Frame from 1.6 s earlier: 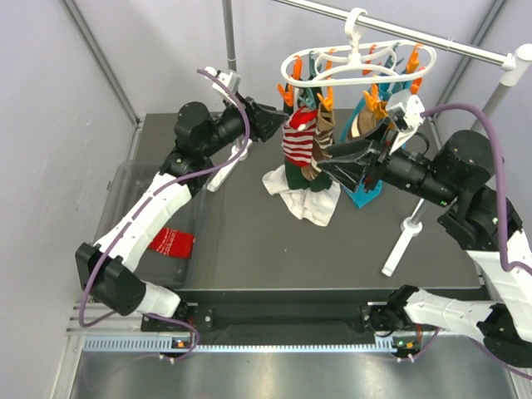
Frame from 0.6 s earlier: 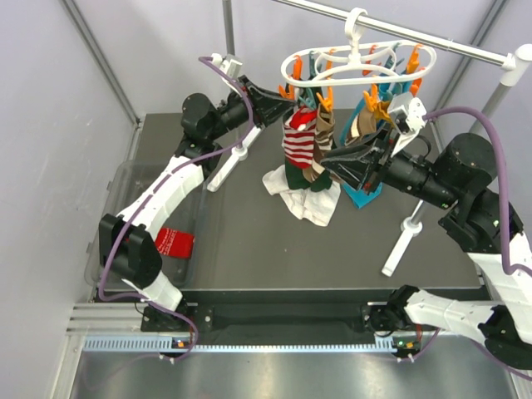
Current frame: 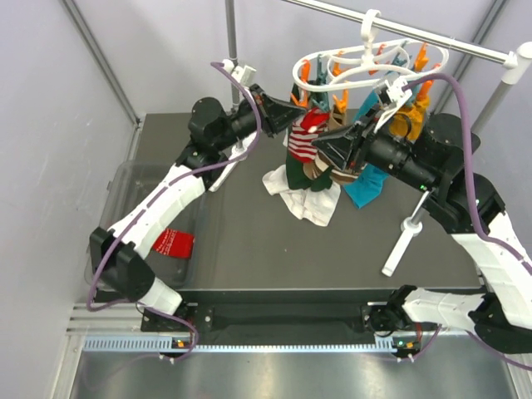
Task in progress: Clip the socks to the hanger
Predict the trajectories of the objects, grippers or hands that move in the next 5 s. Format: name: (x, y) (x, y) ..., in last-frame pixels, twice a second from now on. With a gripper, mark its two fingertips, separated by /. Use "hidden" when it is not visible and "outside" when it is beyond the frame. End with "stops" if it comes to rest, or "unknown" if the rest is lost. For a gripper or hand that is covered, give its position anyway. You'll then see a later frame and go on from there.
orange clothes clip: (300, 101) (307, 111) (313, 120) (314, 120) (315, 120) (315, 120) (314, 120) (315, 127) (317, 131) (319, 134) (320, 136)
robot's left gripper: (303, 107)/(304, 108) (315, 128)/(317, 130) (315, 131)/(318, 133) (314, 128)/(316, 130) (316, 129)/(319, 131) (318, 131)/(321, 132) (315, 129)/(318, 130) (302, 127)/(329, 141) (205, 161)/(234, 162) (157, 217)/(177, 203) (166, 254)/(181, 238)
robot's right gripper: (313, 140)/(317, 136) (314, 116)/(325, 111) (308, 120)/(321, 116) (313, 126)/(329, 120) (316, 117)/(330, 113) (311, 118)/(328, 115) (308, 115)/(318, 113) (316, 112)/(316, 112) (320, 117)/(320, 116) (320, 119)/(320, 118) (322, 120)/(323, 120)

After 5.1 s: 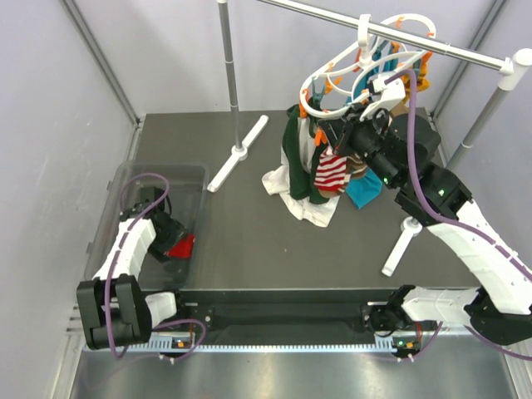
red patterned sock: (161, 239) (166, 226) (170, 213) (212, 178) (275, 179) (290, 161) (294, 158) (297, 154) stops
orange clothes clip: (321, 136) (321, 137) (322, 138) (318, 137) (314, 136) (310, 134) (309, 134) (309, 133) (308, 132) (308, 128) (306, 119)
robot's left gripper: (169, 257)/(184, 241) (173, 256)/(180, 246) (170, 230)/(170, 230) (210, 179)/(210, 179) (271, 170)/(271, 170) (290, 156)/(290, 156) (293, 152)/(293, 152) (298, 147)/(298, 147) (299, 145)/(299, 145) (300, 144)/(300, 144) (302, 145)/(301, 140)
robot's right gripper: (322, 121)/(323, 120) (324, 122)/(325, 122) (324, 123)/(324, 122) (321, 122)/(321, 122) (315, 121)/(316, 121) (312, 119)/(312, 119) (311, 119)/(311, 119) (311, 119)/(311, 119) (310, 119)/(311, 119) (305, 119)/(312, 118) (303, 122)/(322, 118)

